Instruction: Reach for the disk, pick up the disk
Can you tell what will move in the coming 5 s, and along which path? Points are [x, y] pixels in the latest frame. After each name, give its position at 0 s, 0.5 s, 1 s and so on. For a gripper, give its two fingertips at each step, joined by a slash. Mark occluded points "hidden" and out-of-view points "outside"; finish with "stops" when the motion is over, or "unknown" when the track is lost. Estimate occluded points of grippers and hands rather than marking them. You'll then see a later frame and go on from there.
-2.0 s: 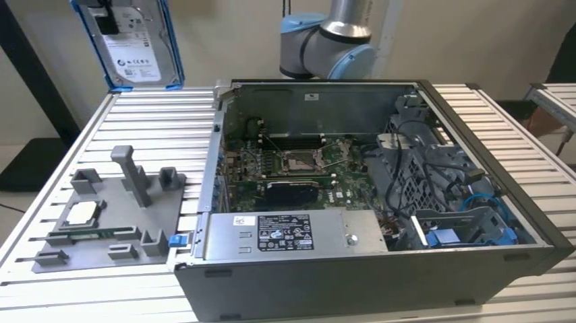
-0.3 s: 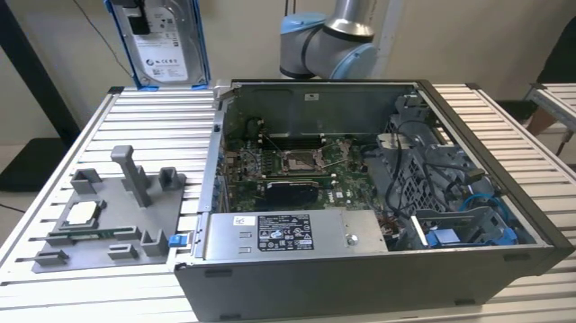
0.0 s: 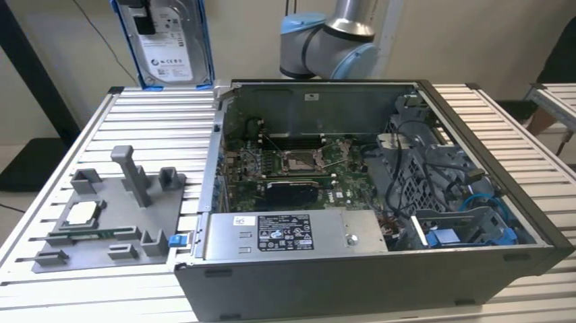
hard disk in blue caddy: [166, 37] [173, 37] [180, 36] [187, 36] [196, 36] [207, 36] [217, 36] [228, 35] [241, 35] [253, 35] [265, 35]
gripper: [165, 39]/[165, 39] [173, 39]/[173, 39] [180, 39]/[180, 39] [188, 39]/[188, 39] [198, 38]/[198, 38] [208, 38]/[208, 38] [219, 38]/[219, 38] [229, 38]/[229, 38] [241, 38]/[241, 38] [253, 37]/[253, 37] [266, 37]/[266, 37]

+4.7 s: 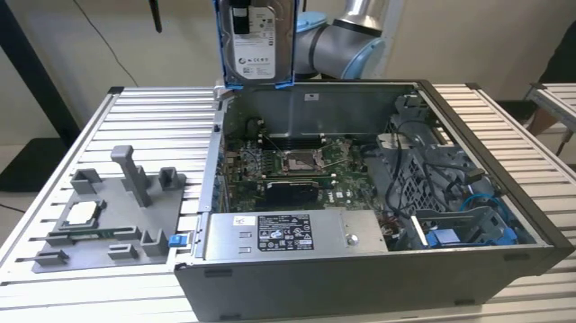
hard disk in blue caddy: [256, 35] [271, 35] [283, 35] [293, 35] [303, 35] [312, 34] [324, 34] [334, 34] [343, 34] [352, 34] [359, 34]
gripper: [258, 37]/[258, 37] [271, 37]/[271, 37] [282, 37]/[282, 37] [291, 37]/[291, 37] [301, 36]/[301, 36] [311, 36]/[311, 36] [322, 36]/[322, 36] [331, 36]/[331, 36] [340, 36]/[340, 36] [348, 36]/[348, 36] [355, 35]/[355, 35]

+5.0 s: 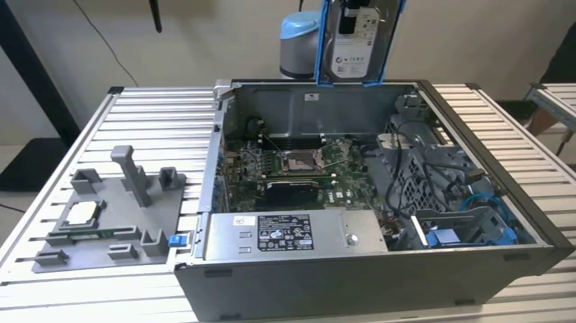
hard disk in blue caddy: [359, 34] [363, 34] [366, 34] [366, 35] [366, 35] [368, 37] [370, 40] [373, 43] [376, 46] stops
gripper: [355, 35]/[355, 35] [361, 35]/[361, 35] [362, 35]/[362, 35] [362, 36]/[362, 36] [362, 36]/[362, 36] [364, 38]/[364, 38] [366, 42]/[366, 42] [369, 45]/[369, 45] [371, 49]/[371, 49] [372, 52]/[372, 52] [372, 54]/[372, 54]

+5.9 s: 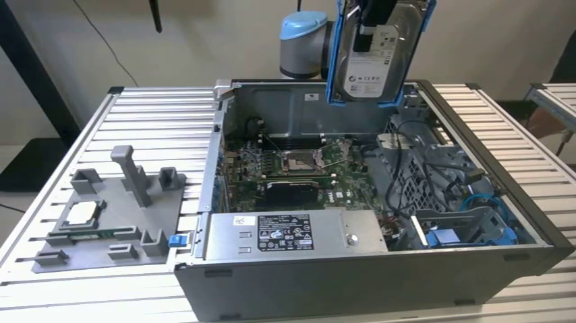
hard disk in blue caddy: [379, 51] [381, 54] [384, 57] [386, 60] [388, 62] [388, 63] [389, 64] [390, 65] [391, 66] [393, 69] [397, 75]
gripper: [373, 55]/[373, 55] [375, 57]/[375, 57] [377, 61]/[377, 61] [379, 65]/[379, 65] [382, 69]/[382, 69] [383, 70]/[383, 70] [383, 70]/[383, 70] [383, 71]/[383, 71] [384, 72]/[384, 72] [386, 75]/[386, 75] [389, 80]/[389, 80]

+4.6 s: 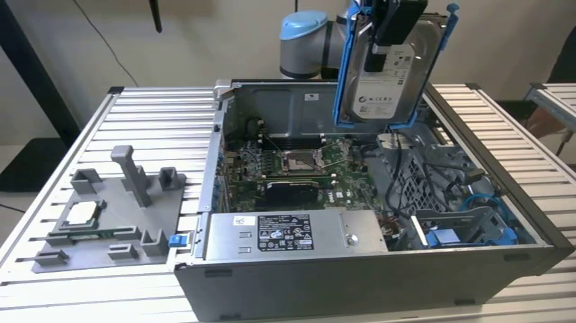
hard disk in blue caddy: [393, 70] [398, 76] [403, 83] [408, 90] [415, 98] [422, 107] [429, 115] [436, 123] [445, 126] [456, 128] [467, 129]
gripper: [387, 76]/[387, 76] [390, 81]/[390, 81] [396, 91]/[396, 91] [401, 99]/[401, 99] [406, 107]/[406, 107] [412, 116]/[412, 116] [419, 128]/[419, 128] [424, 135]/[424, 135] [431, 137]/[431, 137] [440, 139]/[440, 139] [449, 140]/[449, 140]

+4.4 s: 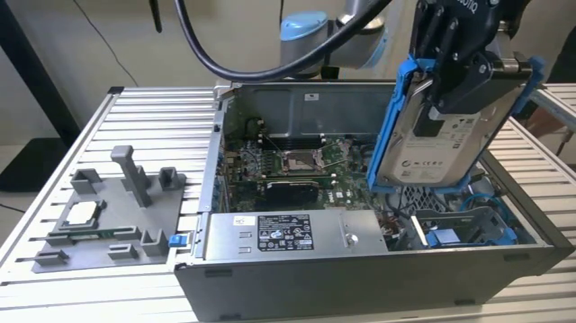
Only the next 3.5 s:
hard disk in blue caddy: [454, 127] [465, 129] [476, 130] [491, 132] [505, 135] [518, 138] [525, 142] [533, 145]
gripper: [439, 138]/[439, 138] [447, 140]/[447, 140] [456, 141]/[456, 141] [469, 143]/[469, 143] [482, 146]/[482, 146] [496, 148]/[496, 148] [502, 149]/[502, 149] [504, 153]/[504, 153]

